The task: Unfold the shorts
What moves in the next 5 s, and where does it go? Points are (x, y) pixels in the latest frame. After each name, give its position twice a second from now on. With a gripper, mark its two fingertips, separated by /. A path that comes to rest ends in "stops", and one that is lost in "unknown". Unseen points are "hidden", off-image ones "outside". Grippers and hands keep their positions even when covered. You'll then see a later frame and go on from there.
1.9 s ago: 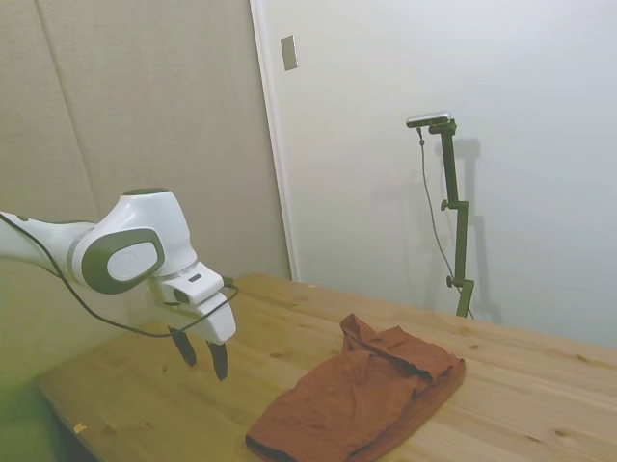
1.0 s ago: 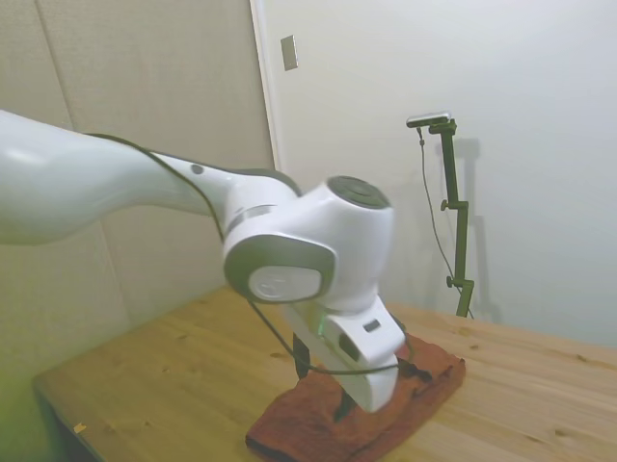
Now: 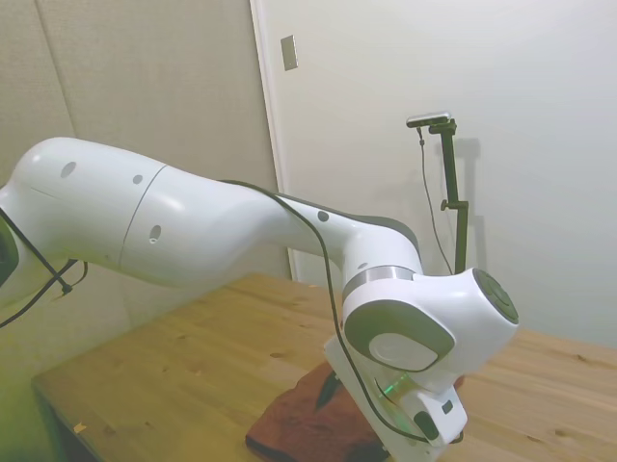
rust-orange shorts: (358, 397) (356, 397) (356, 398) (356, 398) (357, 397) (349, 392) (326, 389) (299, 393) stops
gripper: (350, 457)/(320, 409) outside/(297, 416) (323, 454)/(301, 419) (317, 446)/(306, 429) (317, 418)/(317, 418) (286, 341)/(286, 341) (213, 364)/(213, 364) (185, 385)/(185, 385) (191, 384)/(184, 383) (243, 350)/(215, 342) (353, 380)/(320, 358)

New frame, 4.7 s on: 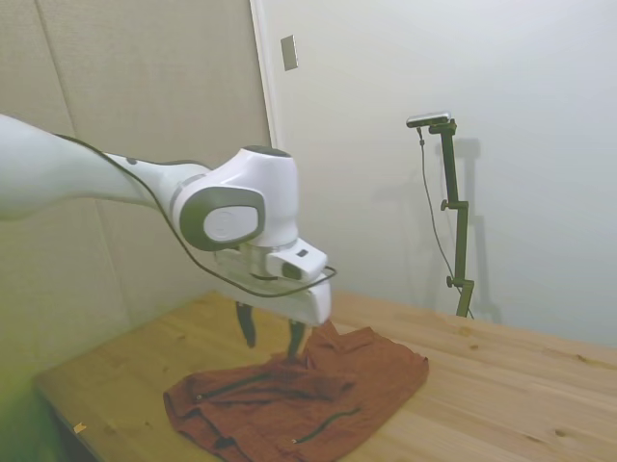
gripper: (301, 358)/(268, 345) (348, 378)/(323, 352) (340, 395)/(325, 364) (337, 398)/(327, 374) (333, 393)/(328, 382) (333, 386)/(333, 385) (323, 318)/(323, 318) (287, 304)/(287, 304) (273, 306)/(273, 306) (258, 316)/(258, 316) (255, 311)/(247, 310)

